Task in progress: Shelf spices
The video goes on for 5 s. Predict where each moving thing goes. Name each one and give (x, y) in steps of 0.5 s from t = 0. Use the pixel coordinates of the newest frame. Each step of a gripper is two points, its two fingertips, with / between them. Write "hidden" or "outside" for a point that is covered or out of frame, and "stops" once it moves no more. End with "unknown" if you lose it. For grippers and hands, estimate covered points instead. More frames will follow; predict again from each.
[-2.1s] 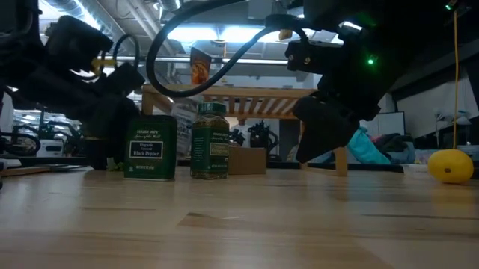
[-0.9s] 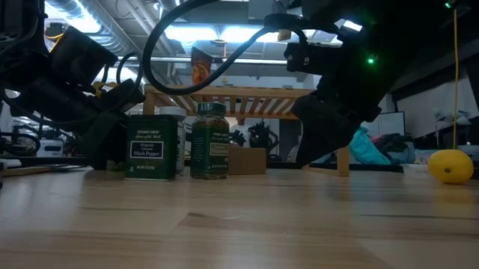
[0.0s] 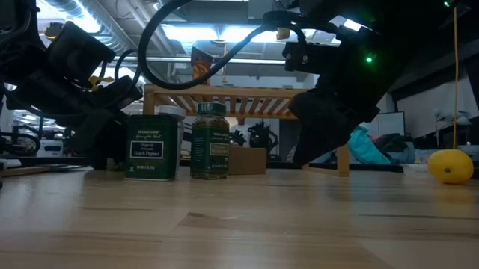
robot's right gripper: (297, 163)/(315, 148) (297, 163)/(315, 148) (299, 166)/(316, 150) (276, 143)/(297, 129) (307, 151)/(321, 132) (345, 76)/(354, 74) (352, 79)/(343, 93) (352, 120)/(345, 128) (346, 129)/(345, 136) (346, 132)/(347, 140) (346, 132)/(347, 140)

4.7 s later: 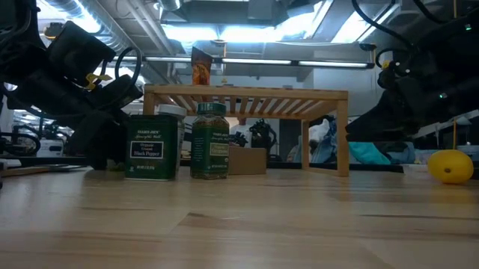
robot's left gripper: (161, 156)/(158, 159) (159, 159)/(155, 163) (160, 158)/(154, 163) (156, 147)/(151, 150) (151, 109)/(149, 108) (157, 62)/(157, 51) (158, 42)/(165, 34) (178, 56)/(191, 51) (196, 70)/(210, 67) (198, 70)/(202, 69) (197, 69)/(198, 69)
robot's right gripper: (346, 132)/(347, 140) (346, 132)/(347, 140) (346, 132)/(347, 140) (346, 132)/(347, 140) (346, 132)/(347, 140) (347, 133)/(347, 141) (347, 133)/(347, 141) (348, 135)/(348, 143) (348, 135)/(348, 142) (342, 120)/(342, 131) (357, 42)/(337, 65)

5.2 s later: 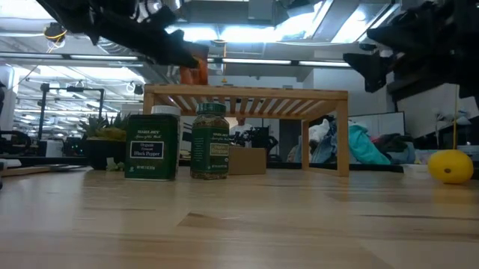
orange taco mix packet: (194, 67) (168, 56) (145, 50) (134, 54) (123, 81) (113, 108) (105, 127) (104, 132) stops
robot's left gripper: (194, 63)/(194, 63) (170, 50)/(170, 50) (149, 46)/(149, 46) (138, 44)/(138, 44) (117, 76)/(117, 76) (114, 103)/(114, 103) (115, 116)/(115, 116) (115, 119)/(115, 119) (115, 127)/(115, 126) (126, 120)/(128, 118) (136, 89)/(138, 87)
robot's right gripper: (366, 34)/(343, 57) (385, 26)/(359, 50) (391, 34)/(366, 58) (396, 33)/(368, 58) (396, 32)/(368, 57) (396, 31)/(368, 57) (396, 34)/(368, 59) (396, 38)/(368, 63) stops

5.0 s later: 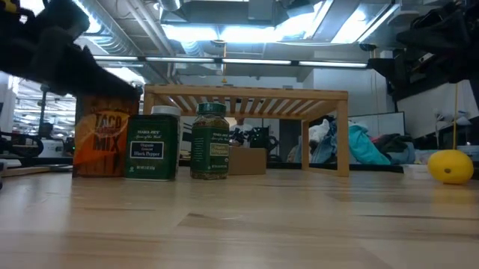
robot's left gripper: (136, 92)/(137, 90) (133, 22)/(135, 20) (111, 12)/(105, 8) (96, 11)/outside (120, 36)/(110, 28) (131, 52)/(125, 46) (131, 68)/(125, 64) stops
robot's right gripper: (396, 38)/(368, 63) (399, 38)/(370, 64) (402, 37)/(371, 63) (401, 37)/(371, 63) (404, 34)/(372, 58) (401, 9)/(364, 33) (324, 19)/(304, 40) (250, 44)/(245, 61) (248, 93)/(248, 100) (229, 125)/(232, 129) (224, 121)/(225, 129)

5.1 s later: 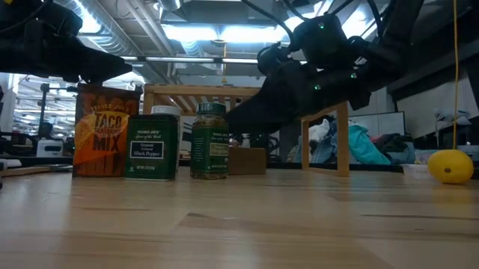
green oregano jar: (210, 141) (197, 140) (197, 140) (196, 140) (195, 140) (192, 106) (189, 64) (183, 33) (190, 45) (190, 56) (186, 63)
robot's right gripper: (225, 119)/(224, 129) (216, 106)/(218, 116) (216, 114)/(222, 122) (192, 137)/(202, 141) (183, 151)/(191, 152) (180, 136)/(187, 139) (178, 69)/(185, 77) (167, 33)/(173, 41) (183, 44)/(187, 51) (179, 67)/(184, 72) (177, 62)/(185, 70)

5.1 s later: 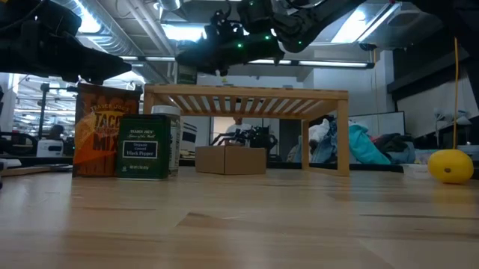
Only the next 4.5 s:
robot's right gripper: (177, 58)/(184, 66) (176, 53)/(184, 61) (176, 45)/(183, 55) (176, 38)/(184, 49) (179, 17)/(186, 31) (174, 16)/(173, 37) (242, 136)/(244, 129) (211, 124)/(220, 126) (194, 120)/(203, 126) (193, 119)/(202, 127)

